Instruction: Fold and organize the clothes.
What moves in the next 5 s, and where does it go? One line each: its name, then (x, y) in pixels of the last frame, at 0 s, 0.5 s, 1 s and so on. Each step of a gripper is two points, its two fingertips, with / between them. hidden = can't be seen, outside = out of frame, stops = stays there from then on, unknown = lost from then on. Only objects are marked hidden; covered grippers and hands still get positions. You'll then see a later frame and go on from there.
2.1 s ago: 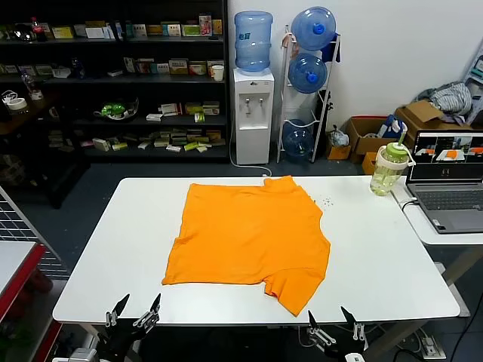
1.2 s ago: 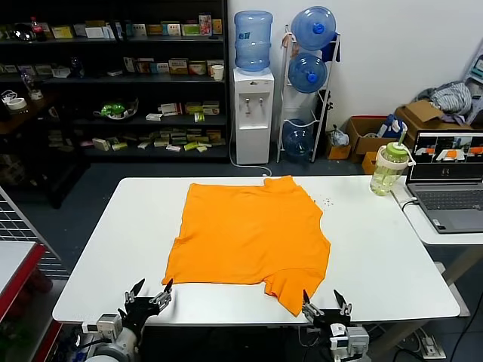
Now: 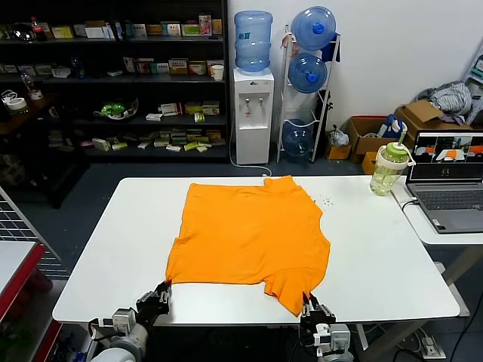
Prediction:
robot's left gripper: (166, 281)/(171, 282) (167, 281)/(169, 281) (163, 295)/(165, 295) (165, 272)/(166, 272) (173, 248)/(175, 248) (164, 245)/(174, 245) (160, 258)/(186, 258) (163, 262)/(189, 262) (161, 266)/(185, 265) (171, 266)/(179, 265) (166, 267)/(168, 267)
robot's right gripper: (311, 295)/(307, 295) (317, 298)/(315, 298) (326, 311)/(324, 311) (326, 270)/(323, 270) (314, 240)/(312, 239) (318, 234)/(306, 233) (344, 253)/(317, 252) (344, 266)/(317, 263) (335, 269)/(318, 268) (330, 270)/(328, 269) (341, 275)/(338, 275)

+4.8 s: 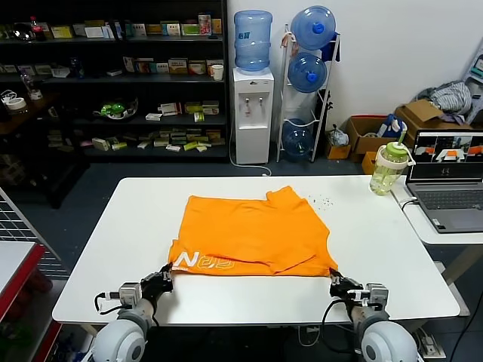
orange t-shirt: (252, 237) (253, 250) (254, 262) (254, 262) (254, 262) (254, 262) (254, 262) (254, 262) (252, 260) (251, 262) (252, 271)
robot's left gripper: (170, 264)/(172, 264) (162, 281)/(163, 280) (150, 291)/(163, 290) (151, 244)/(176, 242) (168, 217)/(191, 215) (172, 215)/(193, 214) (173, 217)/(194, 217) (181, 217)/(190, 217) (181, 216)/(183, 216) (181, 218)/(182, 218) (181, 236)/(183, 236)
robot's right gripper: (336, 271)/(334, 271) (346, 289)/(343, 288) (358, 280)/(342, 279) (347, 222)/(321, 219) (318, 204)/(295, 202) (311, 210)/(288, 209) (304, 214)/(285, 214) (296, 214)/(290, 214) (298, 208)/(296, 208) (313, 218)/(311, 218) (327, 240)/(325, 240)

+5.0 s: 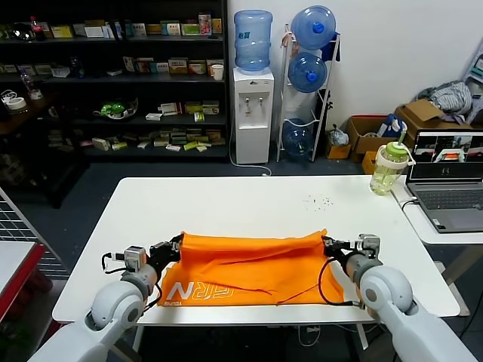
orange t-shirt: (252, 271) (254, 277) (254, 277) (254, 277) (254, 277) (240, 276) (207, 275) (163, 273) (165, 272) (179, 272) (181, 272)
robot's left gripper: (181, 236)/(183, 236) (179, 249)/(181, 250) (168, 259)/(182, 261) (164, 269)/(191, 271) (169, 274)/(185, 274) (173, 273)/(175, 273) (111, 260)/(114, 260) (75, 253)/(78, 253) (146, 255)/(148, 255) (186, 253)/(189, 253) (181, 252)/(198, 250)
robot's right gripper: (327, 240)/(325, 240) (330, 256)/(326, 256) (341, 260)/(321, 259) (350, 266)/(322, 265) (351, 268)/(323, 266) (349, 266)/(321, 264) (339, 253)/(311, 253) (331, 249)/(303, 249) (337, 259)/(309, 258) stops

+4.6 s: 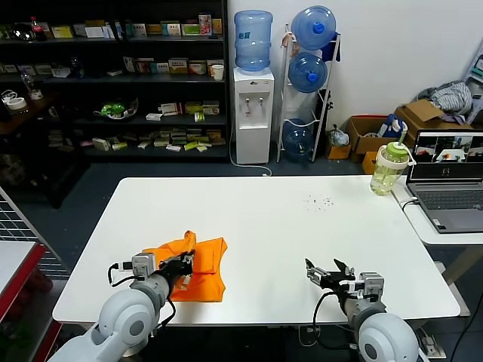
orange t-shirt: (182, 271) (181, 272) (180, 272) (180, 272) (180, 272) (180, 272) (172, 269) (134, 262) (102, 255) (113, 260) (178, 258)
robot's left gripper: (189, 253)/(193, 253) (171, 253)/(191, 251) (126, 263)/(151, 262) (122, 270)/(146, 270) (130, 273)/(146, 273) (141, 274)/(144, 274) (140, 263)/(141, 263) (104, 251)/(105, 251) (64, 236)/(66, 237) (112, 247)/(113, 247) (214, 246)/(215, 246)
robot's right gripper: (338, 262)/(309, 261) (338, 263)/(310, 262) (338, 264)/(310, 263) (340, 266)/(312, 265) (341, 268)/(312, 266) (341, 268)/(312, 267) (342, 265)/(313, 263) (340, 258)/(312, 258) (341, 255)/(313, 255) (348, 263)/(320, 262) (364, 284)/(334, 279)

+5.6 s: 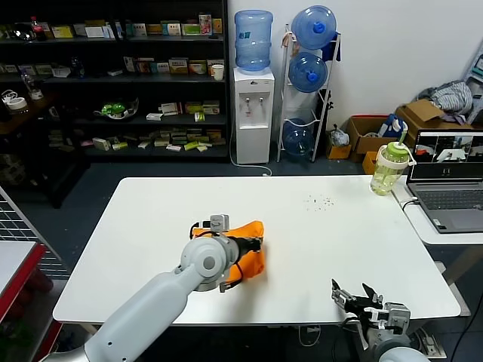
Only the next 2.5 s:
orange t-shirt: (227, 255) (247, 252) (256, 256) stops
robot's left gripper: (257, 242)/(258, 242) (278, 238)/(280, 238) (270, 232)/(285, 231) (172, 227)/(196, 224) (118, 243)/(148, 244) (110, 250)/(142, 253)
robot's right gripper: (366, 286)/(336, 281) (368, 285)/(337, 280) (372, 273)/(342, 270) (398, 252)/(365, 252) (416, 257)/(379, 258) (415, 262)/(377, 262)

